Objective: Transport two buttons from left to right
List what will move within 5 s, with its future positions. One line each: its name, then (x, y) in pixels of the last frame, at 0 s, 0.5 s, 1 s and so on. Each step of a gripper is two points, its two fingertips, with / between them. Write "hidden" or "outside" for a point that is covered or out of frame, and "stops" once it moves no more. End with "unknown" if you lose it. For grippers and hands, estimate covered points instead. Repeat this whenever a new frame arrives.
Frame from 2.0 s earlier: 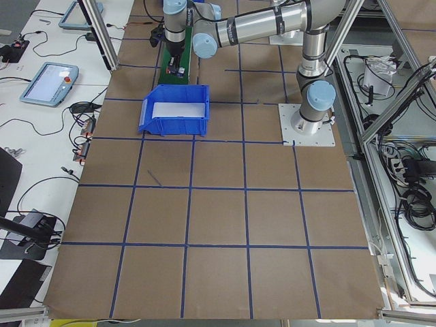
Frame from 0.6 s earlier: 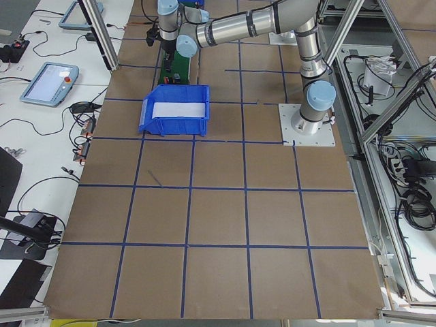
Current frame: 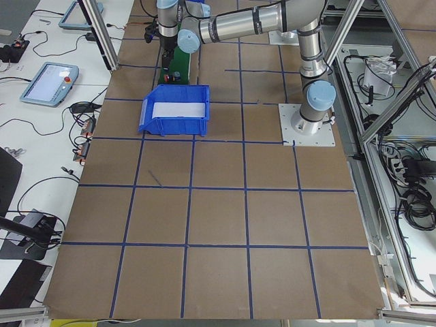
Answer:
red push button with black body: (172, 77) (172, 75) (173, 73) (173, 71) (173, 70) (173, 68) (174, 66) (174, 64) (174, 63) stops
robot's left gripper: (167, 72)/(171, 60) (173, 78)/(179, 66) (176, 75)/(183, 63) (177, 72)/(184, 59) (187, 68)/(192, 55) (196, 63)/(199, 50) (197, 62)/(200, 49) stops

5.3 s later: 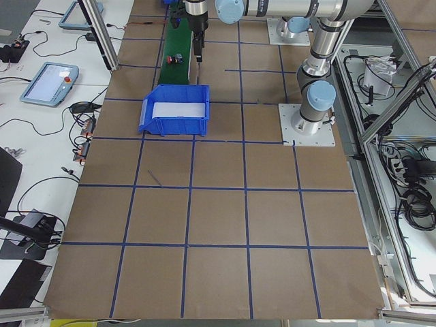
red push button with black body: (174, 59) (175, 57) (175, 55) (176, 53) (176, 52) (176, 50) (176, 48) (176, 47) (176, 45) (177, 37) (177, 29)
robot's right gripper: outside outside outside outside outside (184, 23)/(184, 16) (180, 39)/(178, 31) (179, 45)/(176, 37) (181, 46)/(178, 39) (180, 45)/(178, 41) (175, 33)/(175, 30)

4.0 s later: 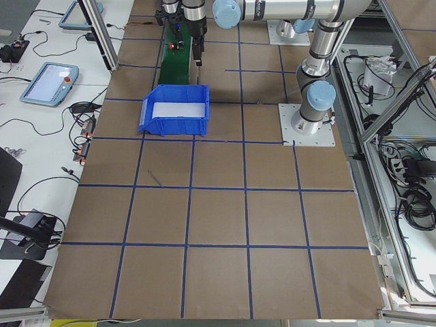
red push button with black body: (176, 46) (177, 37) (177, 29) (178, 21) hidden hidden hidden hidden hidden hidden hidden
robot's right gripper: (181, 46)/(178, 39) (180, 45)/(178, 41) (176, 34)/(175, 31) (176, 3)/outside outside outside outside outside outside outside outside

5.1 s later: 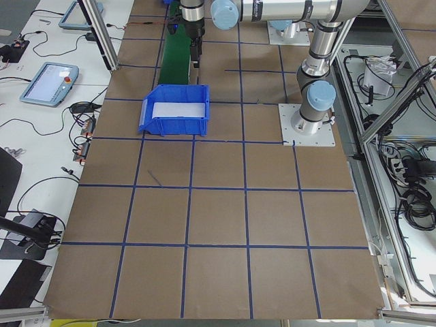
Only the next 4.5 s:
robot's left gripper: (197, 68)/(199, 56) (197, 68)/(199, 56) (193, 69)/(196, 57) (187, 65)/(189, 52) (180, 69)/(183, 56) (179, 68)/(182, 55) (187, 66)/(189, 53) (196, 64)/(197, 50) stops

